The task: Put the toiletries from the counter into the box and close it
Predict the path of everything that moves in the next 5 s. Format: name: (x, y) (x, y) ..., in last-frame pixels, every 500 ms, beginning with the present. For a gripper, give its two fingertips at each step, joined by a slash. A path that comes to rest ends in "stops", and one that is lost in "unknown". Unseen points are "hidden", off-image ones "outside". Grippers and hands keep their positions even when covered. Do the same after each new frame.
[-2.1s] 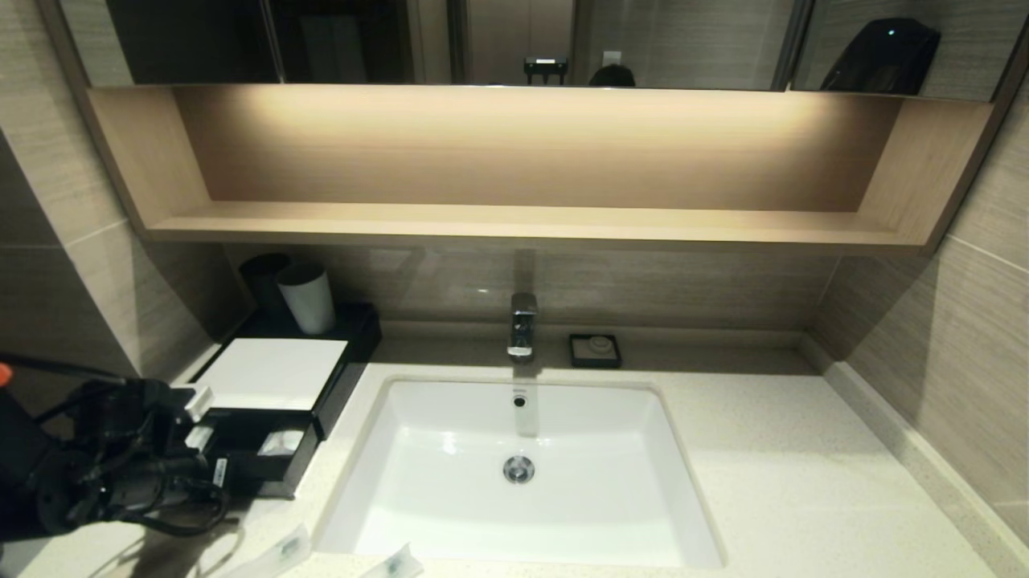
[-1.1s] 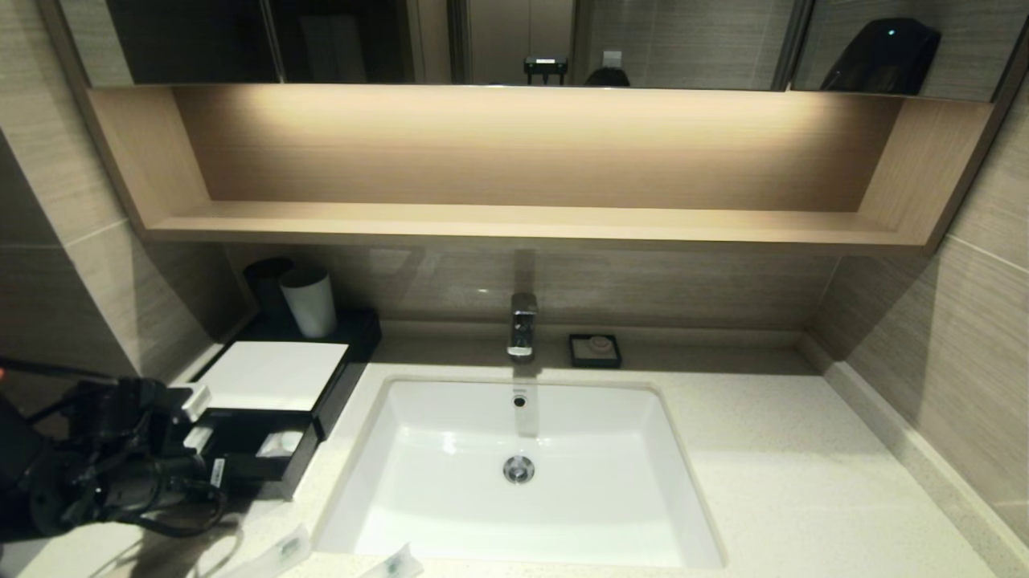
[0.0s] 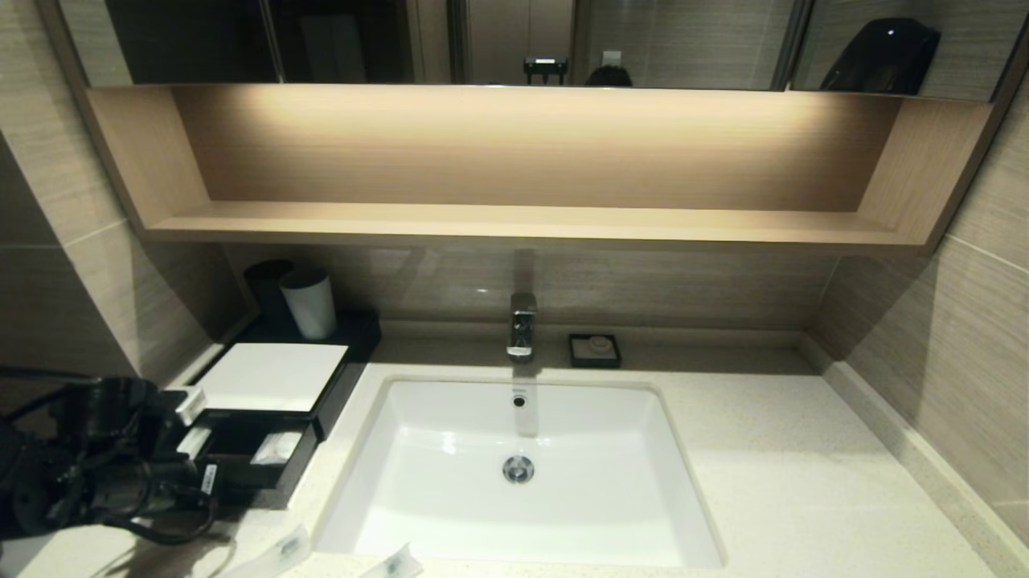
robot's left gripper: (218, 484)/(220, 484) (216, 476)/(218, 476) (205, 456)/(207, 456) (184, 450)/(186, 450) (143, 486)/(146, 486) (97, 516)/(99, 516) (90, 553)/(92, 553) (96, 576)/(98, 576) (96, 573)/(97, 574) (69, 569)/outside (61, 566)/outside

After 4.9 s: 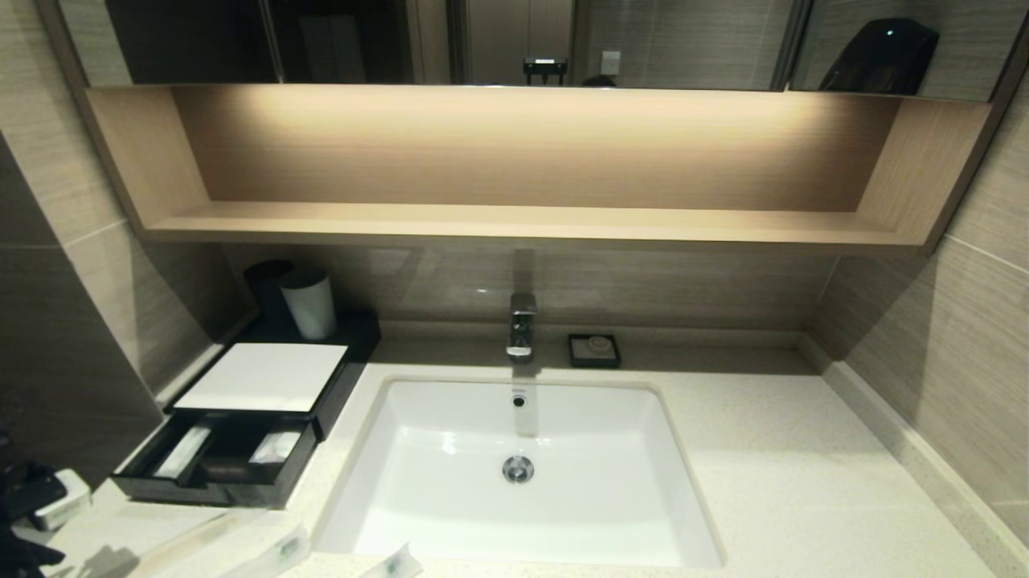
robot's left gripper: (61, 568)/outside (64, 555)/outside (75, 548)/outside (80, 547)/outside (85, 553)/outside (88, 554)/outside (90, 557)/outside (91, 558)/outside (96, 560)/outside stops

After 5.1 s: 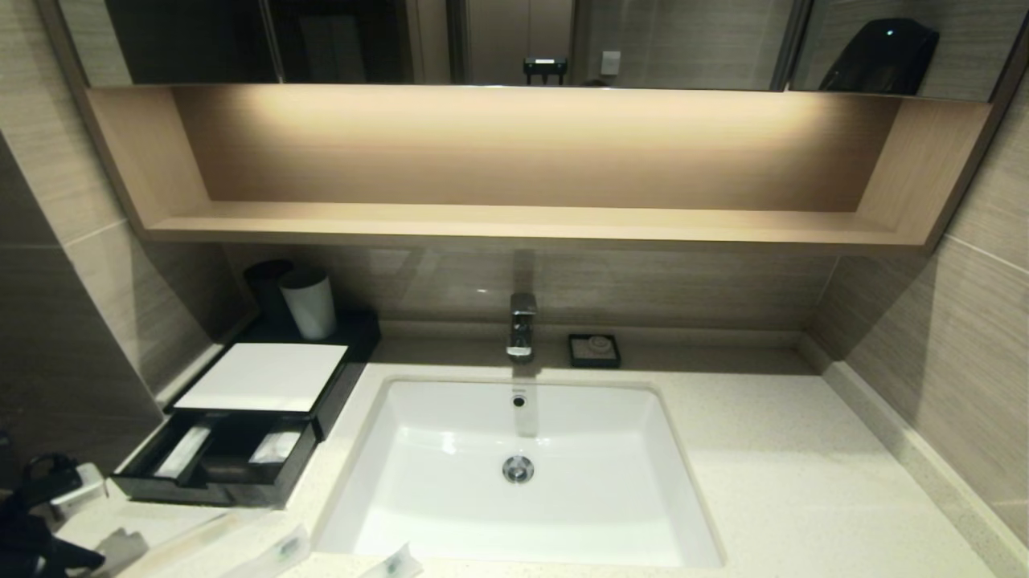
comb in translucent wrapper: (186, 546) (178, 546) (172, 547) (168, 549) (164, 551) (159, 552) (161, 553) (158, 554) (140, 560) (122, 565) (117, 567)
robot's left gripper: (101, 571)/outside outside outside outside outside outside outside outside outside outside outside

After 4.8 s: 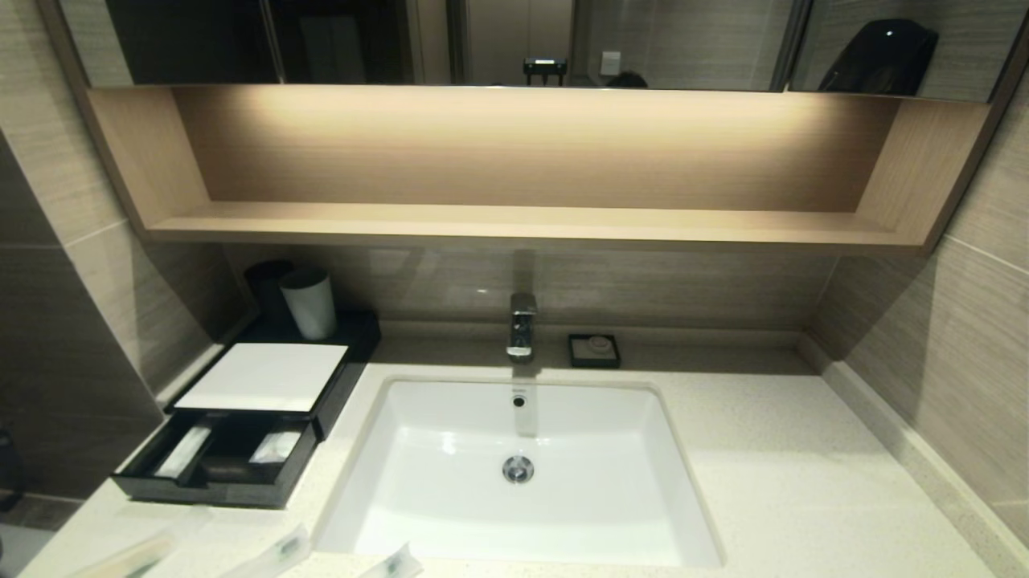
comb in translucent wrapper: (111, 568) (125, 566) (151, 552) stops

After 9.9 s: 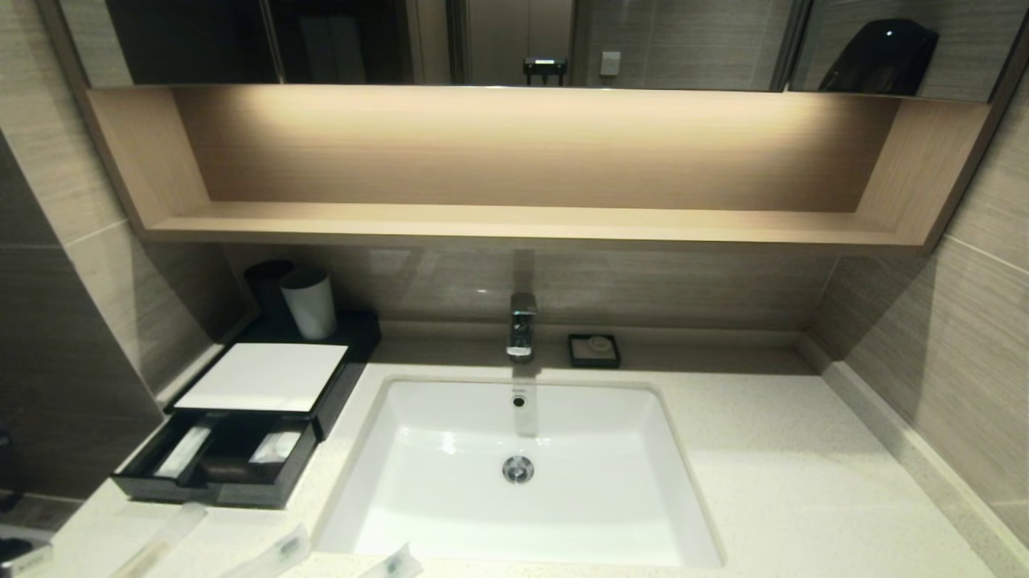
comb in translucent wrapper: (151, 552) (151, 552) (151, 552) (149, 551) (145, 549) (126, 543) (87, 519) (75, 476) (69, 443) (87, 429) (116, 424)
robot's left gripper: outside outside outside outside outside outside outside outside outside outside outside/(14, 531)

